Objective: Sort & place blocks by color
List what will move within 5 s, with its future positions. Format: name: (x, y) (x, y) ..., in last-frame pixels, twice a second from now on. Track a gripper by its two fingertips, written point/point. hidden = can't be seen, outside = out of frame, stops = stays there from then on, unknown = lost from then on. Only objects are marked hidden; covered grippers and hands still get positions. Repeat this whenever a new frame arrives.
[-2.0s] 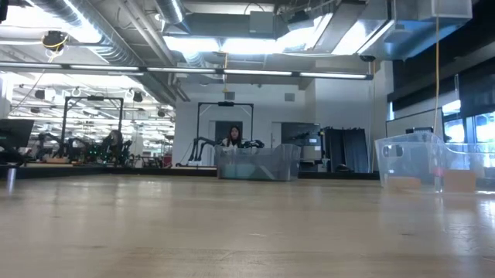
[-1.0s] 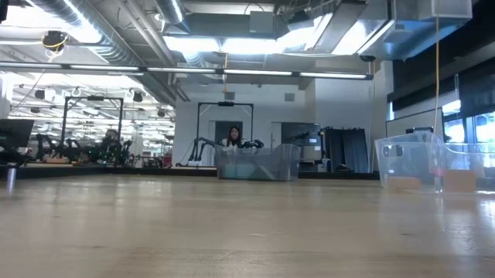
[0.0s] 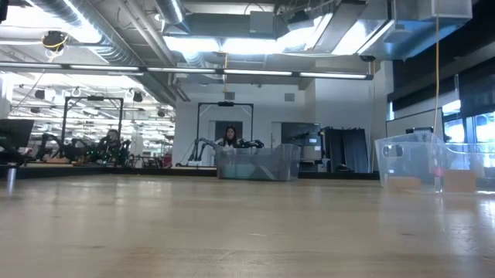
orange wooden block: hidden hidden hidden hidden (483, 102) (448, 128) (433, 167) (428, 183) stops
robot's left gripper: outside outside outside outside outside outside outside outside (129, 24)/(130, 11) (136, 42)/(139, 33) (138, 49)/(143, 41)
robot's right gripper: outside outside outside outside outside/(492, 93) (445, 133)/(449, 129) (428, 166)/(436, 162) (412, 153)/(427, 147) (271, 57)/(283, 70) (257, 117)/(270, 127) (274, 149)/(286, 151)

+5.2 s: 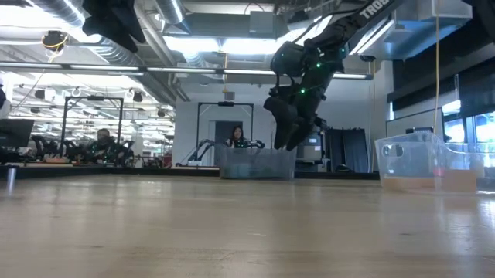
robot's left gripper: (138, 50)/(145, 42) (136, 50)/(141, 43) (134, 51)/(138, 47) (109, 24)/(109, 24) (77, 12)/(77, 12) (87, 7)/(87, 7) (84, 6)/(84, 6) (108, 12)/(108, 12) (126, 26)/(126, 26) (136, 58)/(136, 58) (136, 69)/(136, 69)
robot's right gripper: (277, 148)/(288, 149) (257, 93)/(264, 103) (262, 39)/(263, 44) (299, 27)/(299, 27) outside outside (394, 11)/(394, 11) (407, 15)/(407, 15) (408, 13)/(408, 13) (388, 43)/(388, 43) (385, 70)/(384, 71)

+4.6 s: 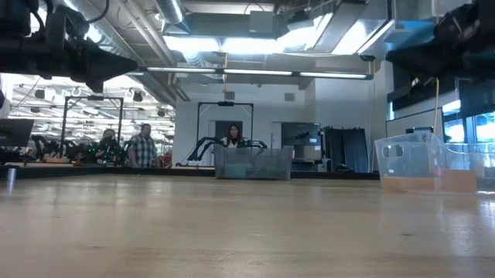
robot's left gripper: (136, 64)/(136, 64) (136, 69)/(136, 69) (137, 78)/(137, 78) stops
robot's right gripper: (386, 55)/(386, 55) (385, 73)/(384, 74) stops

